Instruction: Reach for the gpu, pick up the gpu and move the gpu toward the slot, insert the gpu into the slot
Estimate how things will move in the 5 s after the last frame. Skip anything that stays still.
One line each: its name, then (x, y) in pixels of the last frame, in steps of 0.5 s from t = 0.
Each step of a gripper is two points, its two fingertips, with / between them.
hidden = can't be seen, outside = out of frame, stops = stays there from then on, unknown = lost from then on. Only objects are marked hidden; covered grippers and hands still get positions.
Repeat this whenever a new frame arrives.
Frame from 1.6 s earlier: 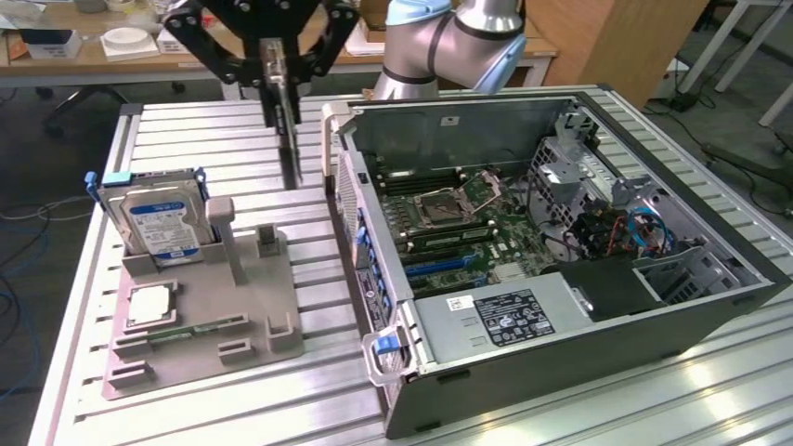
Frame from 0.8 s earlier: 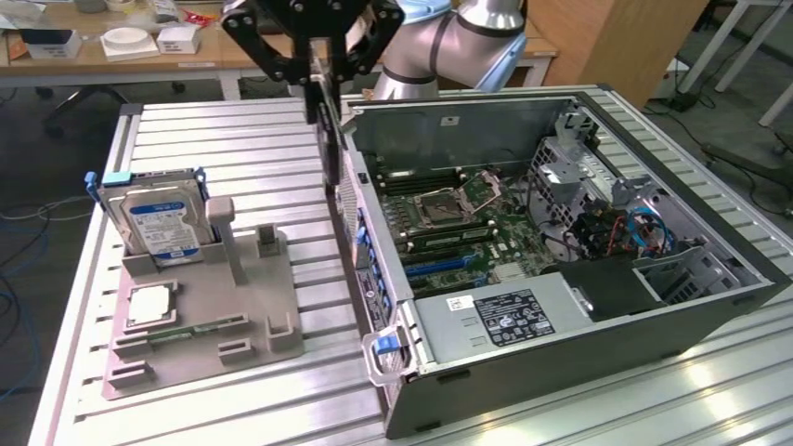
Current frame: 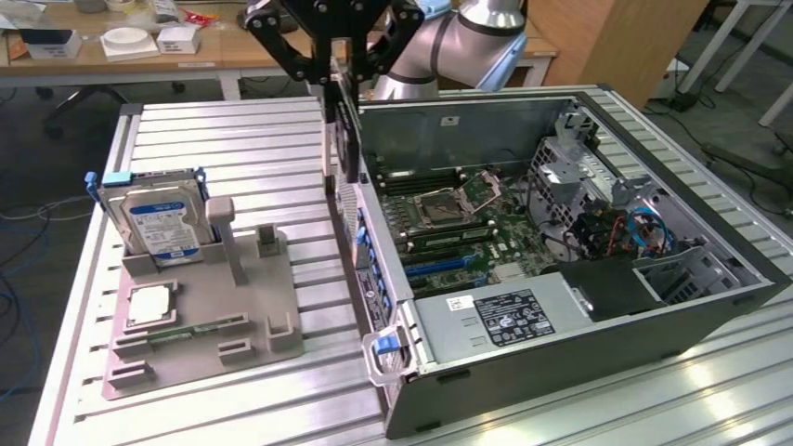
graphics card: (344, 120) (360, 120) (375, 119) (392, 118) (410, 118) (428, 117) (446, 116) (461, 115) (470, 114) (481, 113) (493, 112)
gripper: (348, 122)/(331, 124) (362, 121)/(345, 123) (376, 121)/(359, 123) (392, 121)/(376, 123) (410, 120)/(394, 122) (430, 120)/(414, 122) (444, 119)/(429, 122) (458, 119)/(443, 121) (468, 118)/(453, 120) (478, 118)/(464, 120) (491, 117)/(477, 119)

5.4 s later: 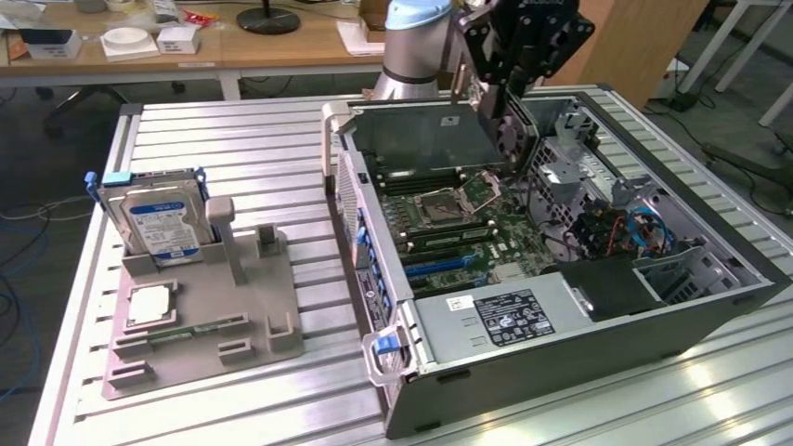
graphics card: (503, 111) (515, 110) stops
gripper: (504, 116)/(490, 118) (517, 116)/(504, 117) (526, 115)/(512, 116) stops

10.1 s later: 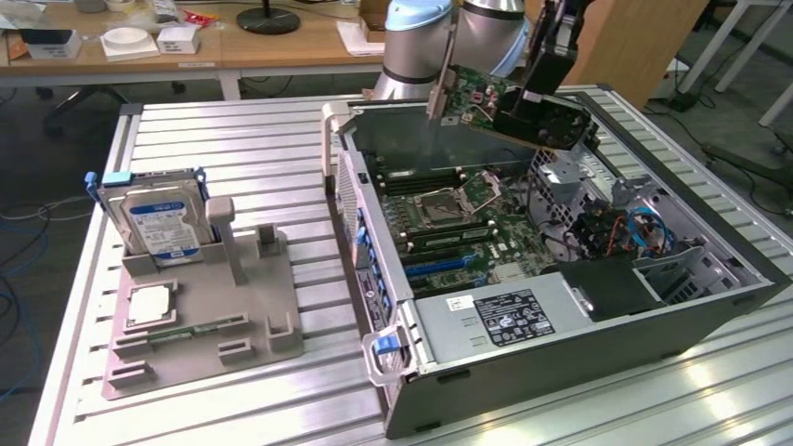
graphics card: (509, 109) (508, 109) (508, 109) (507, 109) (507, 109) (507, 109) (509, 110) (511, 113) (509, 116) (506, 121) (504, 126)

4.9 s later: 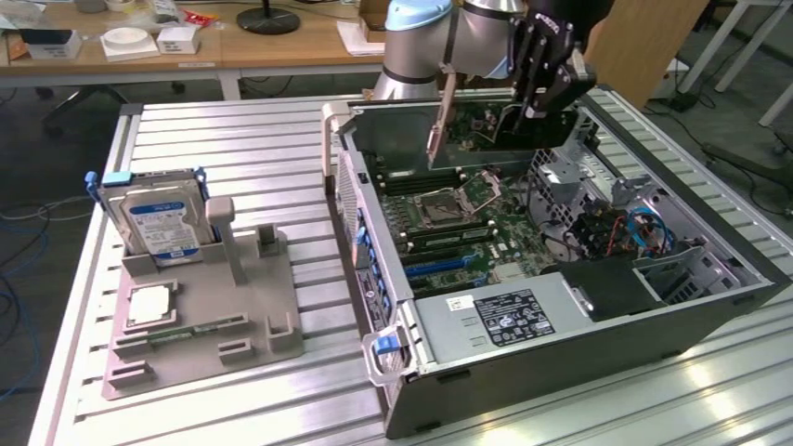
graphics card: (504, 125) (502, 131) (499, 137) (496, 142) (492, 148) (489, 153) (485, 158) (480, 163) (476, 168) (476, 172) (475, 178)
gripper: (514, 126)/(520, 135) (512, 129)/(518, 138) (509, 135)/(515, 144) (507, 142)/(512, 151) (500, 149)/(506, 158) (498, 153)/(504, 162) (496, 157)/(502, 166) (491, 163)/(497, 172) (486, 166)/(491, 175) (484, 170)/(489, 179) (486, 175)/(491, 185)

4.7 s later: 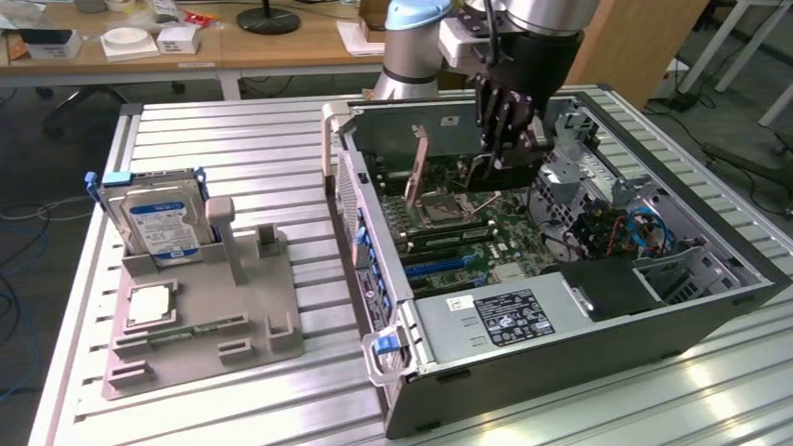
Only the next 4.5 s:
graphics card: (477, 173) (474, 181) (470, 188) (465, 193) (463, 198) (459, 204) (455, 211) (452, 214) (451, 217) (451, 221)
gripper: (485, 171)/(490, 181) (485, 178)/(491, 187) (481, 184)/(486, 193) (475, 190)/(480, 199) (472, 195)/(477, 205) (470, 201)/(475, 210) (465, 206)/(470, 216) (463, 209)/(467, 219) (461, 214)/(465, 223) (460, 217)/(464, 227)

